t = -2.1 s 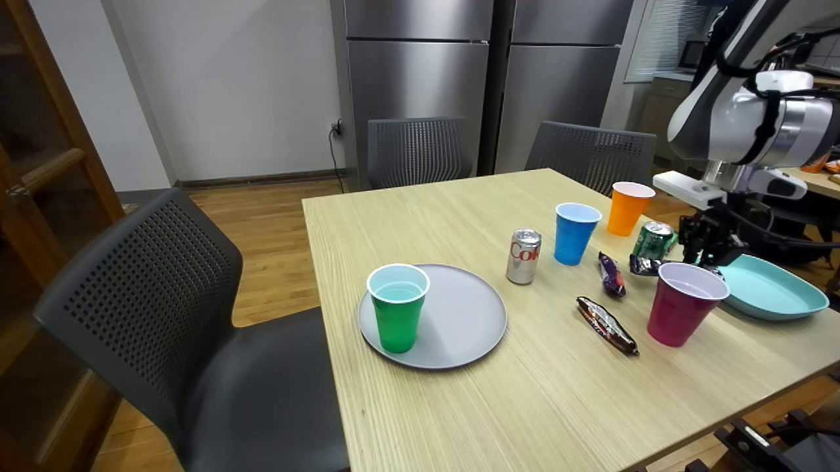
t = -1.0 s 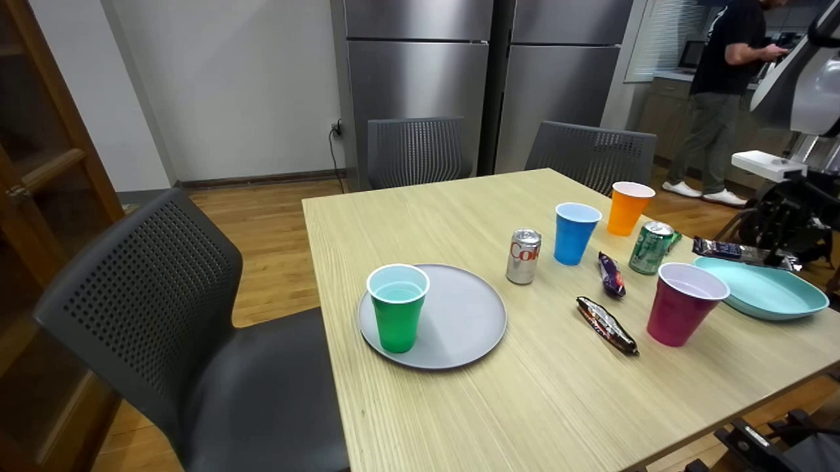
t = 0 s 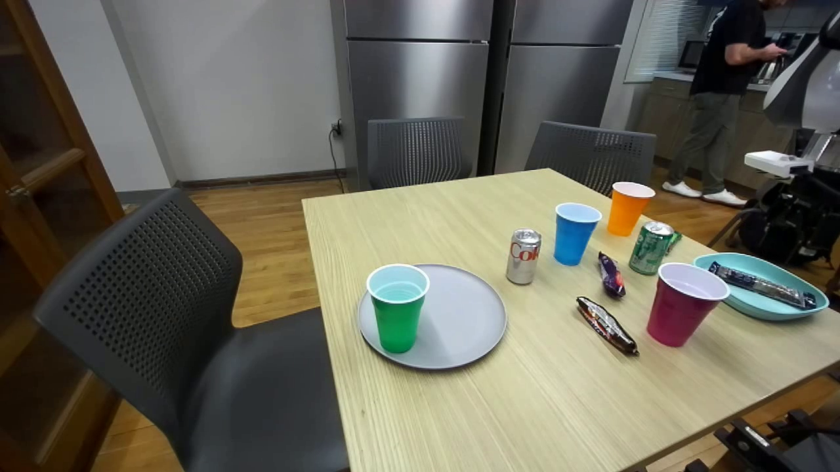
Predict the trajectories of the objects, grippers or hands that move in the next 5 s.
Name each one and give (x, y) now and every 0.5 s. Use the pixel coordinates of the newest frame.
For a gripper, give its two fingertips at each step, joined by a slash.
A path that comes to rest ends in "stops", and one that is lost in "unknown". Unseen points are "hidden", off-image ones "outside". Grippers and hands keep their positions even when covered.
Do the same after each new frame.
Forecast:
magenta plastic cup: (684, 303) (684, 303) (684, 303) (684, 303) (684, 303) (684, 303) (684, 303) (684, 303) (683, 304) (665, 291) (640, 277)
gripper: (796, 265)/(767, 248) (789, 256)/(752, 239) (771, 246)/(723, 230) (741, 244)/(686, 230) (711, 252)/(657, 238) (696, 267)/(642, 252) (688, 287)/(639, 272) (671, 290)/(652, 285) (662, 291)/(661, 291) (643, 277)/(642, 277) (619, 264)/(618, 264)

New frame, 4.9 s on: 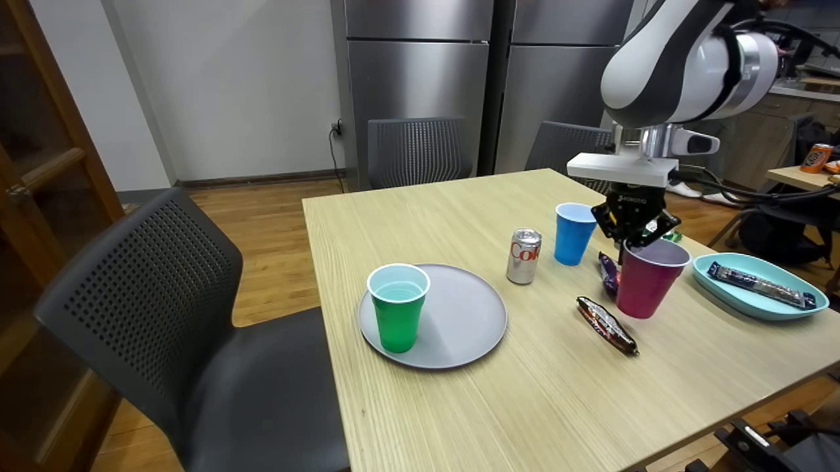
magenta plastic cup: (648, 277) (617, 276) (583, 274) (553, 272) (515, 276) (485, 286) (470, 291) (471, 294) (474, 301) stops
gripper: (626, 264)/(625, 264) (595, 264)/(594, 264) (560, 263)/(559, 263) (531, 260)/(530, 260) (494, 262)/(493, 262) (464, 273)/(463, 273) (454, 278)/(453, 277) (456, 278)/(456, 277) (460, 286)/(459, 285) (463, 291)/(456, 286) (473, 288)/(448, 274)

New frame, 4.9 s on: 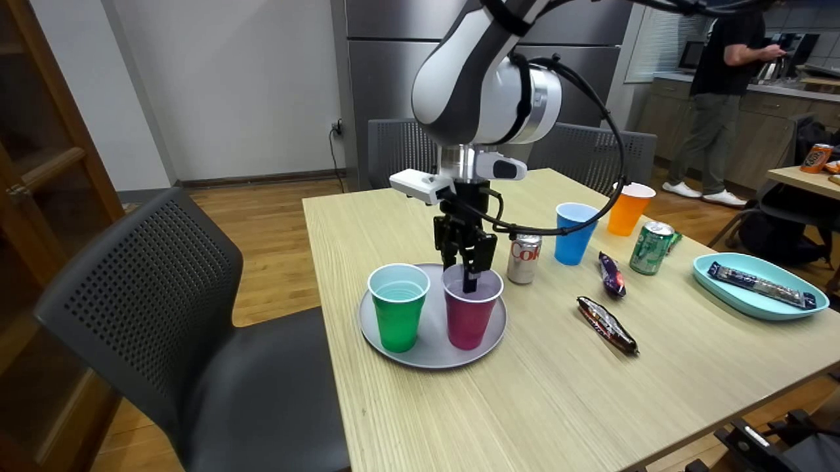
gripper: (470, 291)/(450, 279) (478, 267)/(445, 252) (491, 233)/(458, 220) (534, 216)/(500, 204) (588, 212)/(549, 201) (606, 219)/(563, 209) (601, 217)/(561, 205) (602, 203)/(568, 188) (598, 207)/(570, 190) (597, 221)/(571, 204) (597, 232)/(572, 215)

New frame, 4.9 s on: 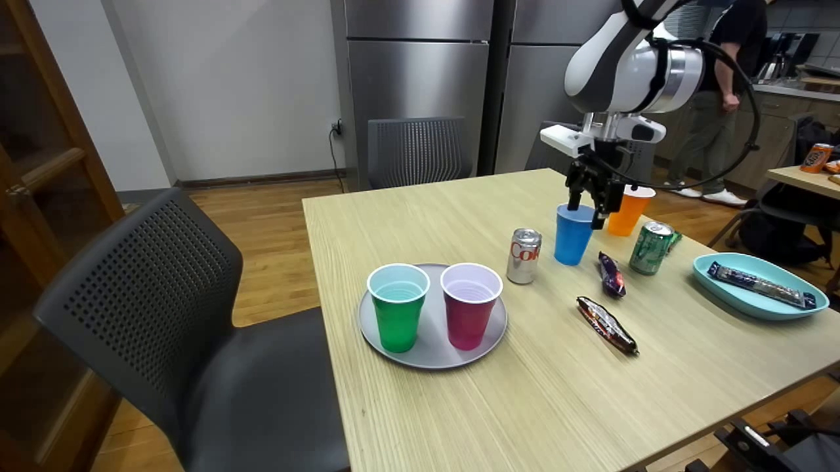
blue plastic cup: (575, 232) (575, 232) (574, 232) (571, 222) (554, 207) (517, 189) (482, 176) (465, 195) (449, 213) (442, 228) (438, 241)
gripper: (597, 228)/(572, 211) (597, 238)/(573, 221) (587, 236)/(577, 228) (581, 230)/(581, 229) (570, 192)/(569, 191) (532, 164)/(531, 164) (493, 176)/(492, 175) (473, 194)/(472, 194) (463, 213)/(462, 212) (456, 228)/(455, 227) (451, 242)/(450, 242)

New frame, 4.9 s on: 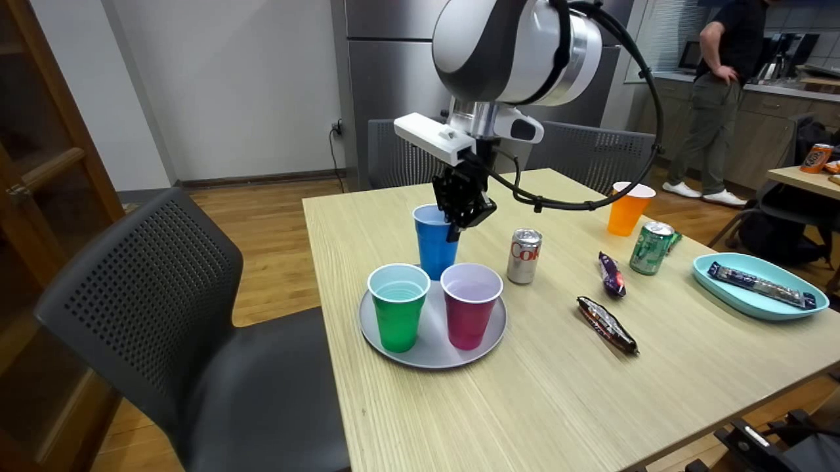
blue plastic cup: (438, 240) (432, 246) (426, 251) (425, 259) stops
gripper: (452, 241)/(451, 240) (444, 246)/(443, 245) (438, 251)/(437, 250) (437, 256)/(436, 255) (439, 262)/(432, 256) (446, 263)/(423, 243) (450, 260)/(421, 233) (447, 248)/(418, 222) (445, 221)/(416, 194) (477, 194)/(448, 167) (538, 186)/(504, 159)

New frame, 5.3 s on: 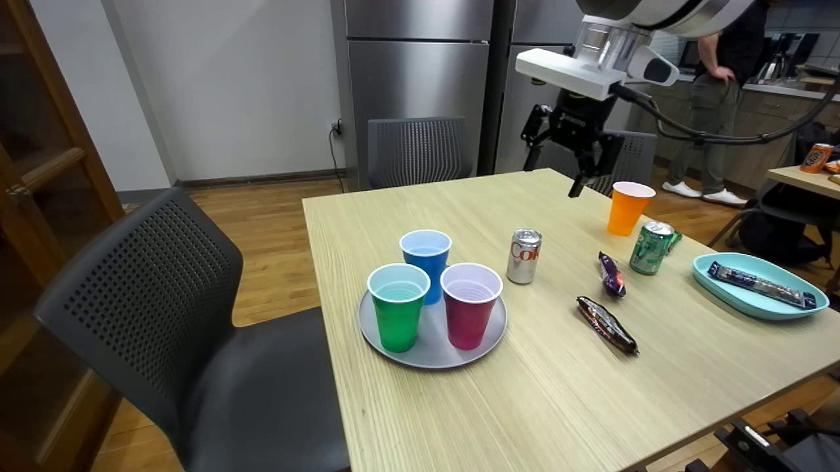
brown wrapped candy bar: (608, 325) (608, 325) (608, 325) (608, 325) (608, 325) (608, 325) (608, 325) (608, 325) (613, 323) (615, 321) (632, 301)
gripper: (573, 196)/(529, 172) (648, 223)/(587, 211) (680, 240)/(619, 242) (667, 274)/(615, 289) (658, 291)/(608, 307) (659, 292)/(609, 309) (649, 304)/(602, 320) (644, 312)/(601, 330) (634, 321)/(608, 333) (621, 327)/(615, 330) (633, 311)/(627, 314)

